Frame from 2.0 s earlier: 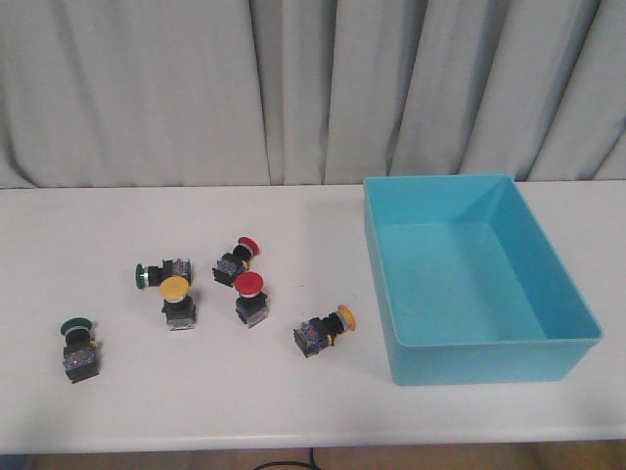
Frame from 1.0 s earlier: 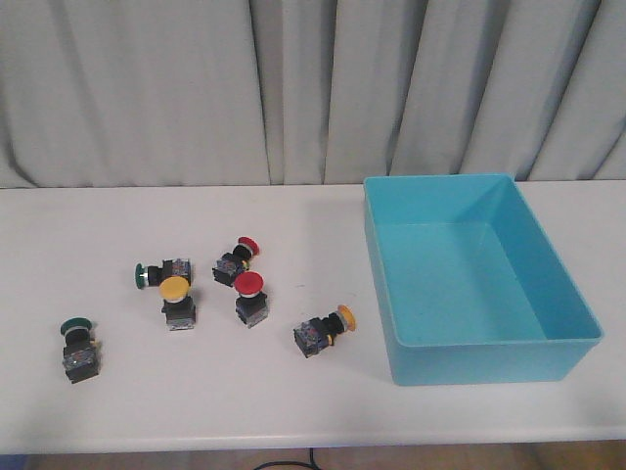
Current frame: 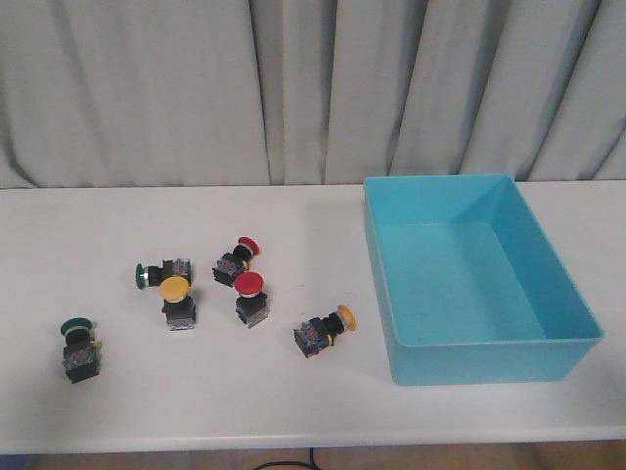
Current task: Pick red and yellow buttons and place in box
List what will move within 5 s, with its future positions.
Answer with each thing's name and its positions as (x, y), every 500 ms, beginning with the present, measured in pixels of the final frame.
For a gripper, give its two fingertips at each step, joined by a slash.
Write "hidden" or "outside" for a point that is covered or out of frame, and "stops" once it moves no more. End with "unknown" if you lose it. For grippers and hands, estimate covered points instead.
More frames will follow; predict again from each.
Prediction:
red mushroom push button: (251, 299) (251, 299) (251, 299) (251, 299) (251, 299) (251, 299) (251, 299) (250, 274) (251, 294) (260, 305) (274, 299)
robot's left gripper: outside outside outside outside (175, 241)/(208, 269) (248, 266)/(274, 289) (253, 281)/(274, 299) (252, 270)/(268, 282) (216, 252)/(236, 265) (274, 279)/(292, 287) (286, 268)/(304, 272)
robot's right gripper: outside outside outside outside outside outside outside outside (574, 367)/outside (445, 349)/(470, 308) (296, 336)/(319, 292)

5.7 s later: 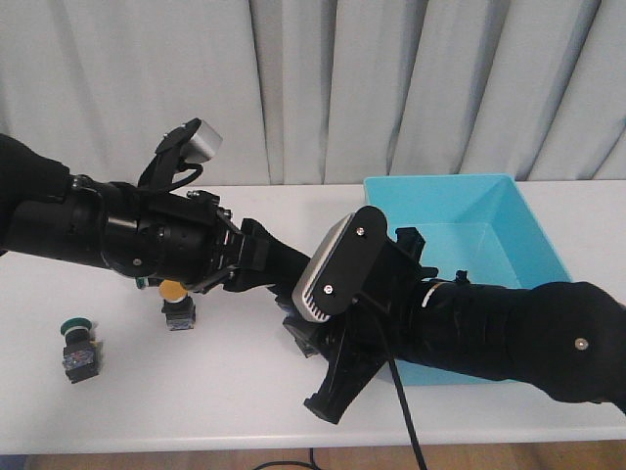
red mushroom push button: (293, 291) (293, 291) (377, 270) (481, 280) (477, 294) (473, 309) hidden hidden hidden hidden hidden
robot's left gripper: (286, 268)/(305, 271) (278, 269)/(308, 278) (270, 279)/(300, 292) (270, 280)/(300, 293) (270, 280)/(300, 293) (270, 280)/(300, 293) (270, 280)/(300, 293) (270, 280)/(300, 293) (270, 281)/(300, 294) (194, 272)/(229, 292) (152, 289)/(191, 294)
robot's right gripper: (294, 324)/(313, 291) (294, 324)/(313, 292) (420, 269)/(441, 252) (476, 304)/(499, 297) (470, 315)/(494, 310) (468, 300)/(497, 294) (409, 233)/(434, 223) (387, 298)/(406, 282) (400, 298)/(420, 282) stops

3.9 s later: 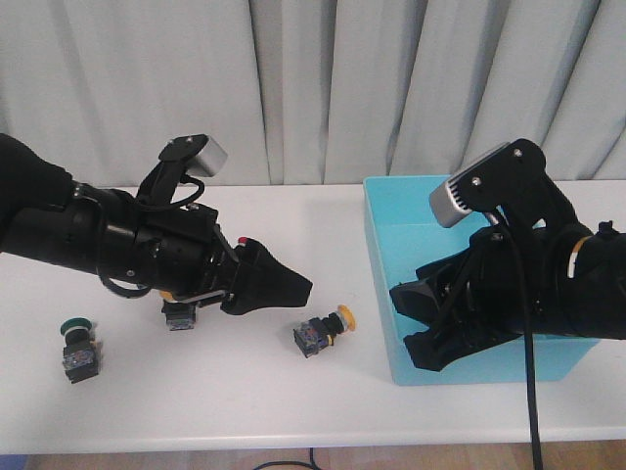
yellow mushroom push button: (178, 303) (178, 303) (178, 303) (178, 303) (174, 297) (178, 286) (226, 274) (268, 267) hidden hidden hidden
robot's left gripper: (270, 280)/(300, 293) (221, 280)/(253, 301) (149, 285)/(189, 292) (177, 296)/(213, 299) (181, 298)/(203, 300) (139, 246)/(166, 250) (245, 255)/(264, 259) (266, 241)/(284, 239) (267, 239)/(285, 237) (266, 237)/(287, 234) (258, 244)/(289, 246)
robot's right gripper: (400, 298)/(420, 282) (400, 298)/(420, 282) (400, 298)/(420, 282) (400, 298)/(419, 282) (400, 298)/(419, 282) (402, 313)/(421, 297) (379, 345)/(413, 310) (273, 313)/(306, 262) (266, 288)/(290, 258) (268, 288)/(286, 264) (304, 271)/(322, 250)

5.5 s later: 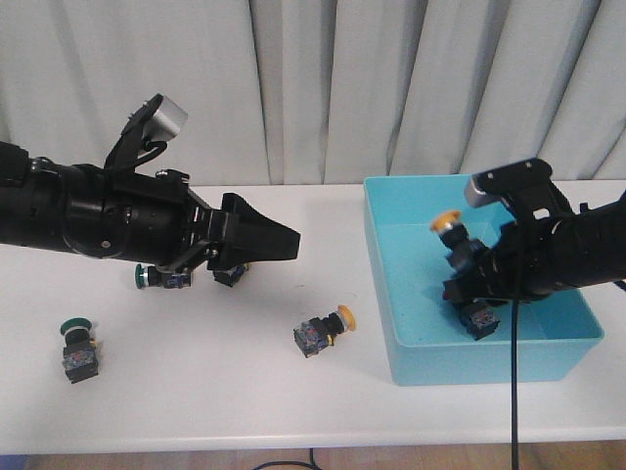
yellow mushroom push button: (459, 243) (452, 260) (440, 313) stops
robot's left gripper: (258, 245)/(289, 247) (258, 245)/(289, 247) (258, 245)/(289, 247) (258, 245)/(289, 247) (258, 245)/(288, 247) (257, 243)/(288, 245) (253, 254)/(272, 259) (253, 266)/(254, 266) (254, 266)/(254, 266) (215, 250)/(215, 250) (100, 212)/(100, 212)
robot's right gripper: (456, 284)/(476, 276) (453, 290)/(471, 285) (439, 325)/(458, 321) (438, 282)/(468, 275) (494, 255)/(532, 246) (566, 376)/(611, 359) (587, 388)/(619, 375) (603, 383)/(604, 383) (606, 398)/(606, 398) stops

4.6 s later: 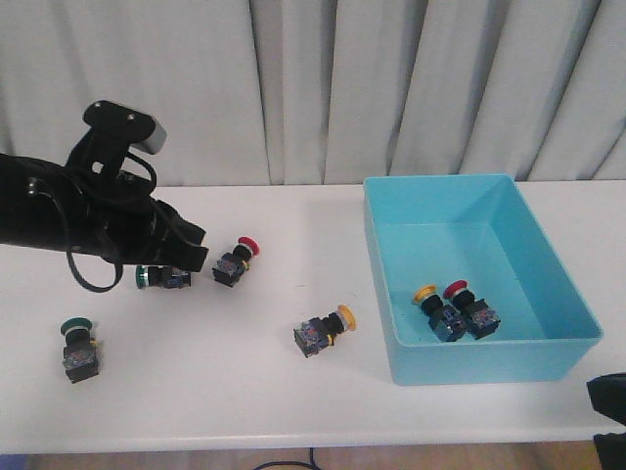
robot's left gripper: (201, 240)/(201, 240) (81, 220)/(81, 220) outside outside outside stops
robot's right gripper: (606, 400)/(606, 400) (606, 400)/(606, 400) (606, 400)/(606, 400) (606, 400)/(606, 400) (607, 400)/(607, 400) (607, 400)/(607, 400) (607, 400)/(607, 400) (608, 399)/(608, 399) outside outside outside

